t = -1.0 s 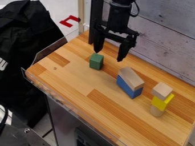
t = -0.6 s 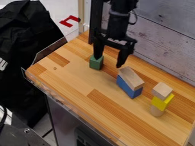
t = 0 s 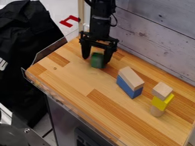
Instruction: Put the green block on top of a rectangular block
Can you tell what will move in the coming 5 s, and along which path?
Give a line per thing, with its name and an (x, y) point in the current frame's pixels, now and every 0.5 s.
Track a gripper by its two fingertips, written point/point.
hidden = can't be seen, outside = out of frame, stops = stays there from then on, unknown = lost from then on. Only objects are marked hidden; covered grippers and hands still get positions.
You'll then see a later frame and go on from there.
green block: (97, 60) (99, 62) (97, 61) (102, 41) (122, 28) (135, 39) (148, 52) (161, 69) (167, 82) (167, 83) (168, 81)
black robot gripper: (85, 59)/(105, 64) (84, 67)/(102, 72) (87, 70)/(101, 73) (92, 50)/(107, 54) (109, 36)/(125, 42) (121, 46)/(136, 55) (132, 59)/(147, 69) (144, 75)/(159, 86) (150, 86)/(164, 99) (145, 85)/(165, 102) (142, 72)/(166, 88)

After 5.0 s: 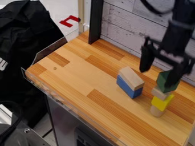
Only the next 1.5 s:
black robot gripper: (142, 72)/(166, 88) (130, 36)/(156, 45) (110, 34)/(134, 43) (110, 42)/(133, 51)

